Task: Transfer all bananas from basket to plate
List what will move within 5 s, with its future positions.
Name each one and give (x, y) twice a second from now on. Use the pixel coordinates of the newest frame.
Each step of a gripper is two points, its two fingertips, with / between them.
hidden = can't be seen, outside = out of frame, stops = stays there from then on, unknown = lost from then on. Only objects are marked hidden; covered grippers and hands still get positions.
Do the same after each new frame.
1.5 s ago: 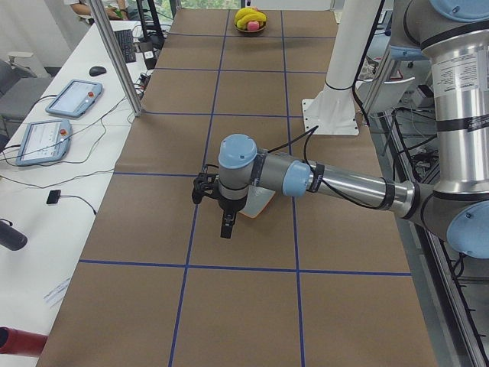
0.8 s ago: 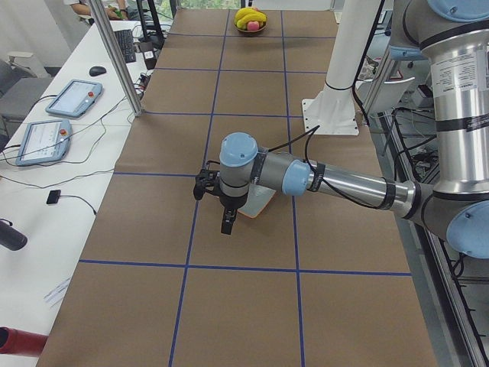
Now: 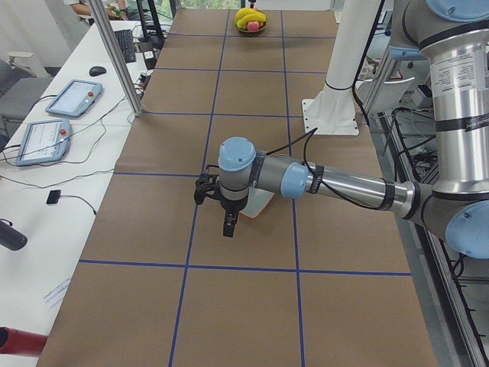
robot's left gripper: (229, 234)/(235, 209) (229, 235)/(235, 210) (229, 234)/(235, 210) (229, 234)/(234, 210) (229, 234)/(234, 209) (228, 233)/(234, 209) (228, 233)/(234, 209) (228, 233)/(234, 209) (228, 233)/(234, 209) (226, 219)/(232, 194) (223, 205)/(228, 181)
robot's right gripper: (252, 8)/(250, 2) (257, 11)/(255, 5) (260, 15)/(258, 8) (260, 17)/(258, 10) (260, 19)/(258, 12) (260, 21)/(258, 14) (260, 22)/(258, 15) (259, 21)/(258, 18) (257, 19)/(256, 15) (257, 16)/(255, 13) (254, 15)/(253, 13)

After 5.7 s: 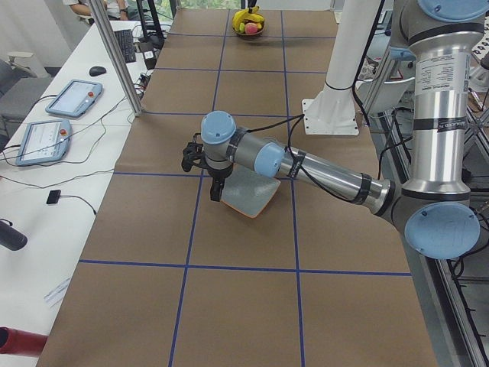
yellow banana: (241, 16) (232, 15) (227, 26) (221, 39) (223, 54) (235, 71) (234, 78) (229, 82) (228, 81) (227, 80) (227, 84)
robot's left gripper: (218, 198)/(224, 174) (212, 182)/(218, 160) (207, 158)/(211, 137) (209, 131)/(211, 112) (215, 111)/(213, 93) (214, 103)/(209, 86) (221, 91)/(213, 75) (229, 88)/(220, 72) (233, 87)/(224, 72) (232, 85)/(227, 75) (232, 84)/(228, 77)
robot's right gripper: (250, 13)/(249, 11) (239, 11)/(239, 10) (232, 17)/(233, 18) (222, 27)/(224, 28) (224, 52)/(227, 55) (237, 69)/(239, 73) (243, 74)/(245, 78) (243, 74)/(245, 78) stops

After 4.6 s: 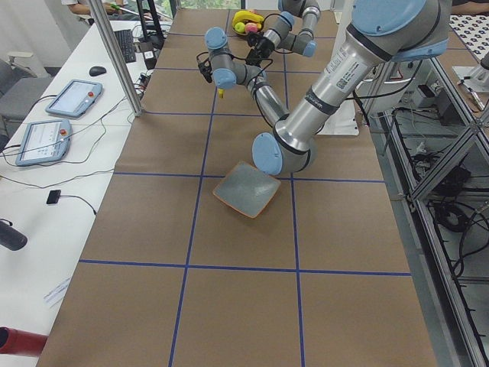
yellow banana: (227, 80) (227, 85) (228, 95) (232, 125) (240, 164) (245, 182) (248, 184) stops
robot's left gripper: (232, 84)/(227, 76) (232, 84)/(228, 77) (233, 102)/(230, 94) (236, 134)/(233, 126) (237, 176)/(237, 168) (239, 189)/(238, 181) (241, 195)/(240, 186) (241, 191)/(240, 177) (241, 176)/(240, 159) (240, 169)/(239, 151) (240, 169)/(238, 151)
robot's right gripper: (242, 72)/(244, 77) (243, 69)/(245, 76) (244, 63)/(247, 73) (244, 62)/(246, 70) (243, 63)/(245, 70) (243, 65)/(245, 72) (243, 66)/(245, 73) (240, 63)/(241, 69) (236, 49)/(237, 51) (237, 22)/(236, 21) (242, 10)/(240, 7)

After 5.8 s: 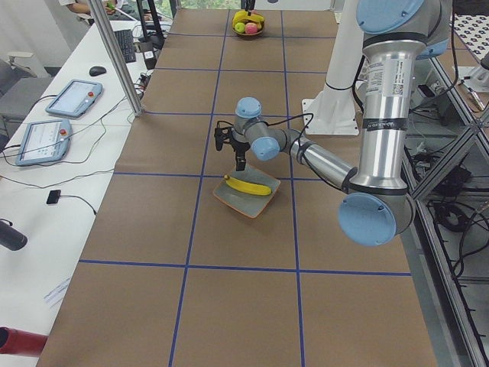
curved yellow banana: (243, 16) (243, 17) (242, 17) (239, 13) (234, 5) (227, 21) (220, 40) (218, 56) (223, 66) (226, 73) (228, 74)
robot's left gripper: (238, 170)/(237, 152) (238, 170)/(237, 152) (238, 169)/(237, 151) (239, 165)/(236, 147) (235, 152)/(233, 134) (228, 121)/(225, 103) (226, 101)/(223, 83) (233, 88)/(231, 70) (232, 80)/(228, 62) stops
robot's right gripper: (249, 17)/(246, 13) (250, 20)/(247, 17) (249, 21)/(248, 19) (246, 16)/(245, 14) (238, 7)/(237, 6) (229, 14)/(229, 14) (222, 36)/(222, 37) (227, 59)/(227, 60) (236, 70)/(235, 72) (239, 73)/(238, 74) (242, 74)/(241, 75)

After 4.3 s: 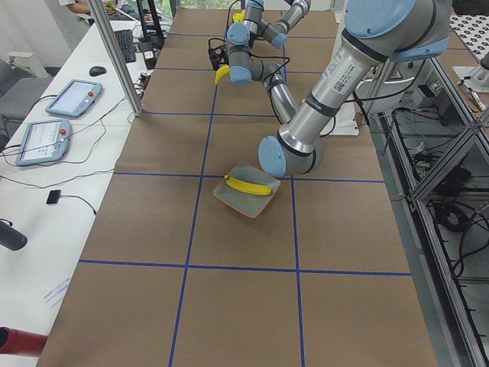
curved yellow banana: (225, 72) (227, 73) (229, 75) (229, 76) (230, 77) (232, 102) (234, 131) (235, 156) (237, 178) (239, 191) (241, 192)
robot's left gripper: (233, 79)/(227, 61) (234, 79)/(228, 62) (234, 81)/(228, 64) (234, 79)/(231, 68) (234, 80)/(232, 72) (233, 99)/(232, 91) (228, 129)/(228, 122) (230, 169)/(231, 163) (233, 190)/(234, 184) (231, 193)/(233, 188) (235, 195)/(236, 189)
robot's right gripper: (238, 71)/(237, 73) (240, 74)/(239, 75) (243, 74)/(242, 76) (244, 75)/(242, 76) (245, 69)/(242, 72) (248, 62)/(245, 65) (242, 59)/(241, 59) stops

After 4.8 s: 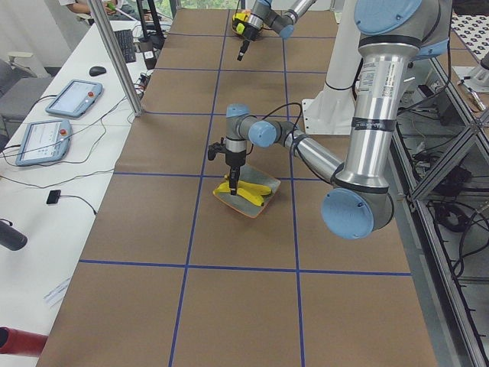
robot's left gripper: (234, 195)/(235, 189) (234, 194)/(237, 183) (232, 171)/(236, 159) (234, 147)/(239, 133) stops
robot's right gripper: (239, 59)/(238, 60) (239, 59)/(238, 60) (237, 53)/(237, 54) (233, 35)/(234, 34) (236, 19)/(235, 15) (249, 13)/(244, 6) (255, 13)/(248, 5) (257, 17)/(249, 9) (257, 19)/(249, 12) (254, 20)/(248, 15) (252, 20)/(247, 16)

